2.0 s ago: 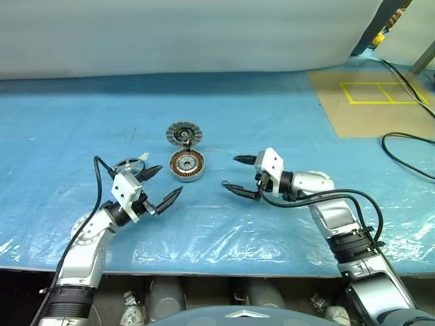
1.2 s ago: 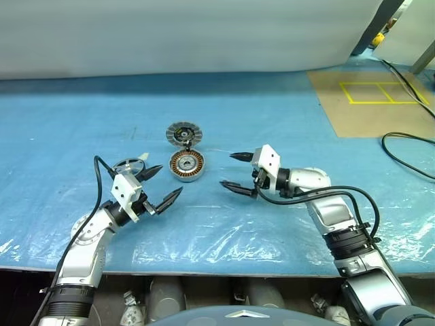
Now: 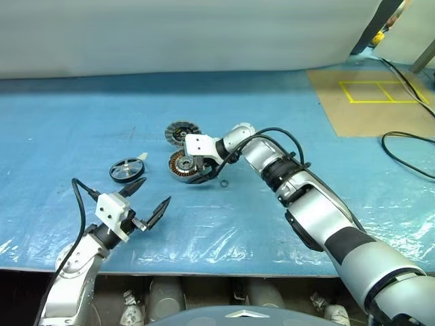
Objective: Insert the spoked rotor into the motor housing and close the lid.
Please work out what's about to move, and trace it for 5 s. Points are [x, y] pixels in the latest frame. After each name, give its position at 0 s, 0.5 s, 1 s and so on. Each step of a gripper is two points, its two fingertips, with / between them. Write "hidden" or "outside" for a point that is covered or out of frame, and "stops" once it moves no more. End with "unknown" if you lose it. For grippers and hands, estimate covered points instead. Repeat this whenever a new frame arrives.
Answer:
motor housing with copper coils: [187, 165] [187, 165] [185, 165] [185, 165] [181, 164] [185, 174] [187, 184] stops
round metal motor lid: [184, 134] [184, 133] [181, 133] [181, 133] [177, 134] [179, 144] [180, 153] stops
left gripper: [146, 178]/[171, 196] [143, 179]/[169, 196] [145, 176]/[171, 194] [149, 173]/[173, 192] [148, 173]/[173, 191] [145, 179]/[169, 199] [146, 181]/[169, 203] [152, 182]/[173, 206] [160, 181]/[180, 204] stops
right gripper: [185, 153]/[186, 182] [182, 158]/[186, 188] [186, 157]/[188, 186] [186, 158]/[190, 187] [181, 164]/[183, 177] [185, 174]/[188, 187] [190, 176]/[192, 194] [196, 159]/[195, 188] [220, 166]/[210, 190] [224, 173]/[215, 197] [222, 179]/[218, 190]

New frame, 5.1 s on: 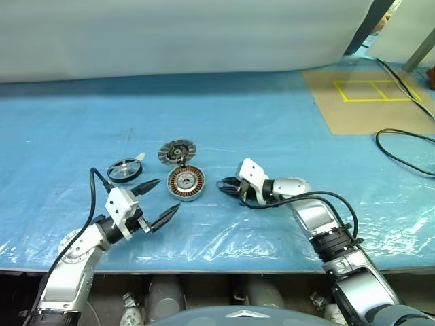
small dark ring washer: [220, 184] [195, 163] [188, 177] [186, 180] [186, 181] [186, 181] [186, 180] [187, 183] [187, 183] hidden [187, 183]
left gripper: [161, 179]/[180, 204] [150, 185]/[171, 207] [151, 185]/[172, 207] [152, 181]/[174, 203] [153, 180]/[175, 202] [154, 179]/[176, 201] [154, 175]/[176, 197] [148, 168]/[171, 188] [138, 157]/[161, 175] [135, 158]/[158, 175] [118, 154]/[133, 173]
right gripper: [222, 180]/[218, 188] [196, 159]/[194, 168] [188, 173]/[186, 180] [186, 175]/[184, 183] [185, 165]/[183, 179] [182, 174]/[182, 179] [180, 174]/[180, 178] [182, 177]/[182, 181] [183, 180]/[183, 183] [181, 183]/[181, 186] [182, 179]/[182, 183]

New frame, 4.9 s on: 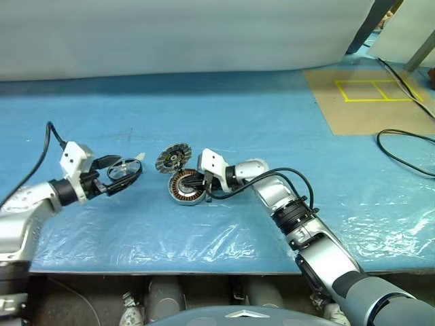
spoked rotor with black rim: [126, 170] [126, 170] [126, 170] [128, 169] [128, 169] [129, 170] [131, 171] [126, 163] [125, 164] [153, 173] [167, 177]
left gripper: [122, 158]/[138, 175] [105, 142]/[114, 168] [117, 149]/[118, 178] [125, 149]/[124, 177] [129, 154]/[127, 177] [131, 158]/[129, 177] [131, 161]/[131, 176] [126, 156]/[126, 168] [124, 155]/[123, 168] [151, 164]/[151, 178] [164, 169]/[165, 183]
right gripper: [181, 179]/[181, 183] [183, 179]/[183, 182] [185, 176]/[185, 179] [190, 172]/[190, 175] [193, 170]/[193, 173] [194, 170]/[194, 172] [195, 169]/[195, 172] [196, 168]/[196, 170] [207, 169]/[207, 172] [207, 170]/[207, 172] [209, 172]/[209, 175]

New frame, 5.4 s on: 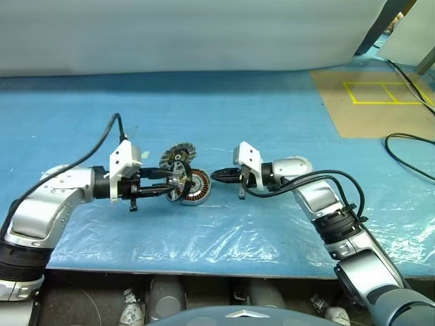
spoked rotor with black rim: [179, 181] [186, 180] [188, 179] [188, 179] [189, 179] [188, 179] [187, 180] [191, 182] stops
left gripper: [174, 173]/[177, 187] [183, 173]/[186, 185] [185, 172]/[187, 184] [185, 171]/[188, 184] [186, 171]/[189, 183] [186, 171]/[188, 183] [184, 172]/[187, 184] [184, 167]/[189, 191] [190, 167]/[197, 187] [196, 177]/[200, 183] [197, 181]/[200, 184]
right gripper: [210, 175]/[210, 177] [212, 175]/[212, 177] [212, 175]/[212, 178] [212, 175]/[212, 178] [212, 175]/[212, 177] [212, 175]/[212, 177] [211, 175]/[211, 178] [211, 175]/[211, 178] [211, 172]/[211, 175] [213, 167]/[213, 170] [212, 165]/[212, 168]

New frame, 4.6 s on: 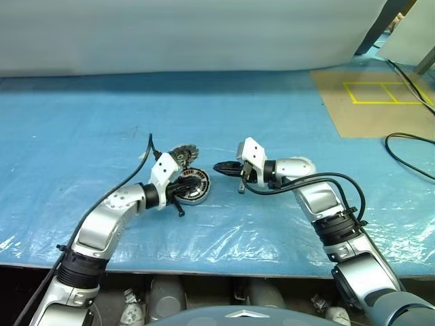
round metal motor lid: [181, 158] [179, 157] [178, 158] [178, 158] [177, 159] [177, 159] [181, 159] [185, 160] [193, 176] [192, 179] [191, 179]
left gripper: [198, 179]/[200, 182] [197, 181]/[200, 184] [194, 182]/[196, 185] [182, 181]/[185, 184] [170, 180]/[173, 182] [156, 177]/[158, 179] [171, 160]/[173, 162] [187, 143]/[189, 145] [184, 173]/[184, 176] [179, 171]/[180, 174] [167, 179]/[169, 181]
right gripper: [213, 166]/[213, 169] [212, 165]/[212, 168] [211, 165]/[211, 168] [210, 168]/[210, 171] [210, 171]/[210, 174] [208, 177]/[208, 180] [209, 184]/[209, 187] [210, 191]/[210, 194] [211, 184]/[211, 186] [204, 166]/[204, 171] [190, 161]/[185, 177]

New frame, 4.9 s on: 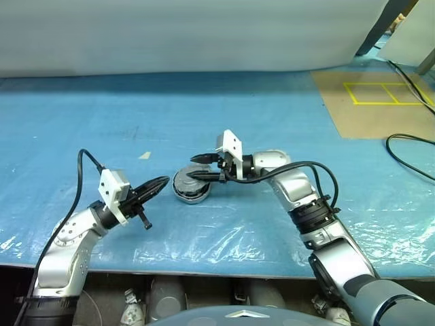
left gripper: [168, 177]/[170, 179] [163, 188]/[165, 191] [160, 190]/[162, 193] [156, 191]/[158, 194] [159, 189]/[161, 191] [162, 186]/[164, 189] [165, 183]/[167, 186] [162, 191]/[164, 194] [162, 188]/[163, 191] [166, 185]/[167, 188] [172, 185]/[174, 187]
right gripper: [190, 160]/[186, 175] [187, 164]/[181, 189] [184, 166]/[178, 191] [181, 168]/[175, 190] [181, 168]/[175, 189] [181, 167]/[175, 189] [180, 167]/[175, 189] [180, 167]/[175, 189] [179, 168]/[173, 189] stops

